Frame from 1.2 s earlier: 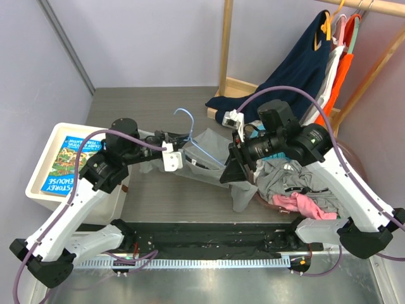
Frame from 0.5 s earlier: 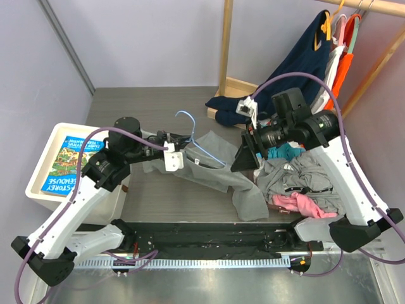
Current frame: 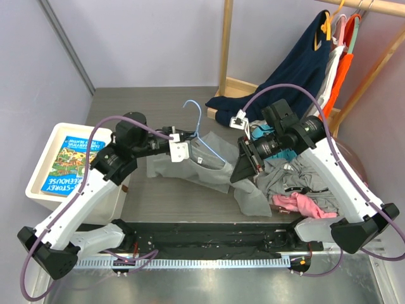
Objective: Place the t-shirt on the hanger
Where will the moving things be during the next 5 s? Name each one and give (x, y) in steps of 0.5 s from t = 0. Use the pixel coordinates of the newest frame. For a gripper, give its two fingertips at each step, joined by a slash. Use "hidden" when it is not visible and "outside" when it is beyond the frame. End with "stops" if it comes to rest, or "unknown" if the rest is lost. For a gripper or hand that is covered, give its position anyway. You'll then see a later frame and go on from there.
gray t-shirt: (211, 171) (209, 175) (244, 128) (259, 107) (260, 97) (259, 100) (258, 104) (259, 104) (261, 103) (262, 103) (266, 95)
light blue hanger: (196, 135) (207, 130) (262, 64) (292, 31) (296, 15) (294, 21) (292, 28) stops
navy shirt on yellow hanger: (290, 77) (290, 77) (290, 77) (290, 77) (290, 77) (290, 77) (290, 77) (290, 77) (290, 77) (290, 77) (297, 74)
robot's left gripper: (197, 134)/(197, 134) (191, 117)/(198, 146) (164, 105)/(182, 130) (160, 103)/(180, 127) (158, 108)/(178, 132) (155, 116)/(175, 137) (148, 139)/(169, 151) (147, 148)/(167, 157) stops
robot's right gripper: (231, 180)/(231, 178) (235, 176)/(235, 176) (267, 123)/(268, 123) (291, 71)/(292, 71) (296, 52)/(296, 52) (287, 62)/(296, 65) (278, 95)/(304, 93) (235, 152)/(248, 135) (209, 148)/(218, 132) (221, 137)/(222, 137) (247, 84)/(247, 84)

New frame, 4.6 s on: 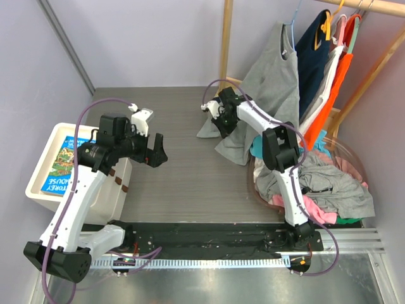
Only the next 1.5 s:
gray t-shirt: (262, 103) (267, 94) (266, 100) (264, 100)
navy shirt on yellow hanger: (290, 77) (298, 73) stops
robot's right gripper: (225, 136)/(225, 136) (255, 60)/(255, 60) (233, 101)/(249, 88) (253, 113)/(274, 93)

